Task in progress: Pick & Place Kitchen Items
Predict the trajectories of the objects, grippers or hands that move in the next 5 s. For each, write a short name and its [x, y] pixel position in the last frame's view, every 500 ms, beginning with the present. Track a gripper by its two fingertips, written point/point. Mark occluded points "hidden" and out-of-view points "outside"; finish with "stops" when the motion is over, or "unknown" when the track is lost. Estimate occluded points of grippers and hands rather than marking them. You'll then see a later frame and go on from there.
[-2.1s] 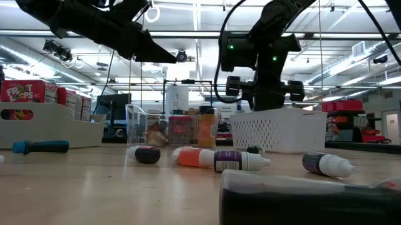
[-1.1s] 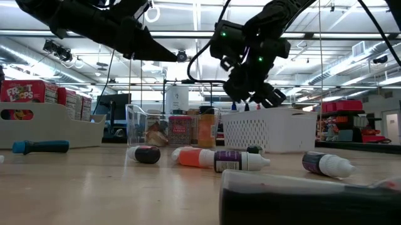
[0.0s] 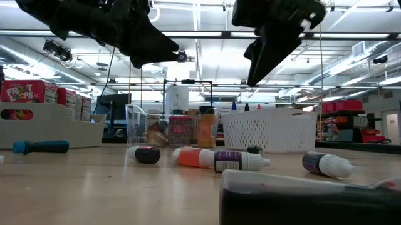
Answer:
small dark green bottle: [255, 152] [255, 152] [256, 152] [257, 151] [254, 131] [263, 99] hidden hidden hidden hidden hidden
dark dropper bottle with white cap: [328, 164] [328, 164] [328, 164] [328, 164] [328, 164] [328, 164] [328, 164] [328, 164] [328, 164] [328, 164] [315, 153]
robot's right gripper: [257, 81]/[251, 86] [264, 112]/[247, 109] [262, 157]/[249, 151] [266, 161]/[255, 157] [268, 154]/[263, 154] [258, 96]/[256, 95] [270, 120]/[270, 120] [268, 131]/[270, 130] [249, 87]/[246, 87] [308, 38]/[278, 50] [369, 136]/[316, 136]

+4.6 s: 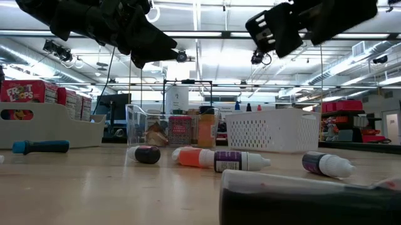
dark dropper bottle with white cap: [328, 164] [311, 150] [294, 136] [277, 121] [272, 74] hidden hidden hidden hidden hidden hidden
robot's right gripper: [317, 42]/[282, 54] [359, 155]/[309, 150] [340, 186]/[302, 180] [282, 130]/[273, 130] [265, 80]/[266, 78] [269, 118]/[269, 116] [260, 110]/[261, 107] [246, 68]/[244, 70] [227, 41]/[217, 56] [242, 150]/[229, 149] [238, 179]/[233, 171]

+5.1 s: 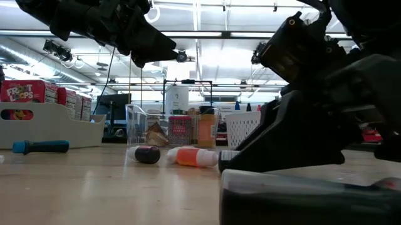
purple-labelled dropper bottle: [244, 162] [257, 93] [275, 87] hidden hidden hidden hidden hidden hidden hidden hidden
robot's right gripper: [236, 176]/[232, 170] [245, 99]/[246, 98] [269, 86]/[273, 84] [274, 120]/[277, 118] [272, 123]/[277, 121] [251, 73]/[251, 76] [301, 44]/[285, 54] outside/[389, 107] outside outside outside

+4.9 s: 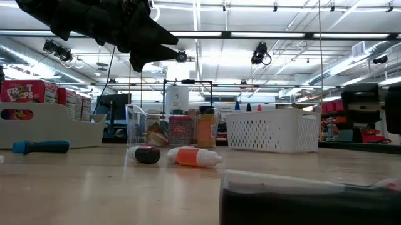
robot's right gripper: outside [322, 140]/[311, 134] [251, 84]/[253, 82] [258, 114]/[260, 112] [251, 99]/[257, 96] [236, 53]/[239, 60] [236, 49]/[237, 57] [236, 49]/[237, 57] [235, 49]/[237, 57] [235, 49]/[237, 57] [236, 44]/[236, 52]

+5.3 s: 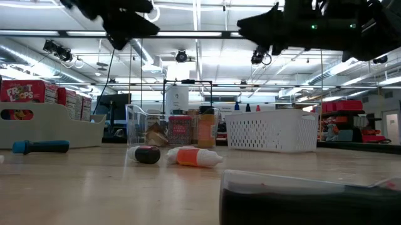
blue-handled screwdriver: [39, 147] [39, 147] [39, 147] [73, 134] [129, 111] [185, 89] [214, 90] [242, 90] [263, 95] hidden hidden
robot's left gripper: [159, 32]/[153, 10] [91, 99]/[92, 95] [37, 128]/[45, 134] [24, 149]/[33, 157] [49, 149]/[52, 151] [179, 98]/[183, 96] [225, 67]/[228, 64] [245, 77]/[249, 74] [263, 100]/[268, 99] [256, 104]/[265, 102] [225, 21]/[230, 15]
robot's right gripper: [237, 25]/[238, 33] [242, 19]/[247, 24] [241, 20]/[246, 25] [241, 20]/[246, 25] [241, 20]/[246, 25] [246, 52]/[254, 51] [285, 45]/[297, 41] [294, 37]/[294, 39] [292, 40]/[290, 42] stops

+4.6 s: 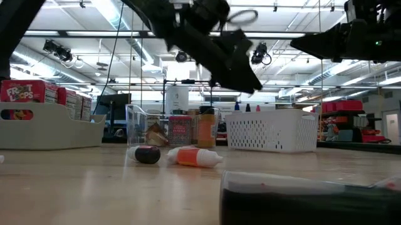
orange dropper bottle: [199, 157] [199, 157] [199, 157] [199, 157] [199, 157] [200, 157] [213, 144] [265, 84] [286, 105] hidden hidden
robot's left gripper: [254, 93]/[262, 90] [215, 10]/[220, 3] [163, 37]/[158, 30] [151, 62]/[143, 57] [152, 60]/[144, 55] [153, 58]/[147, 52] stops
robot's right gripper: [291, 41]/[290, 43] [291, 42]/[290, 44] [294, 27]/[290, 34] [259, 2]/[250, 17] [203, 58]/[200, 73] [205, 162]/[211, 160] [215, 161]/[216, 160] [267, 87]/[267, 87] [290, 104]/[292, 102] [287, 114]/[291, 110] [234, 85]/[240, 87]

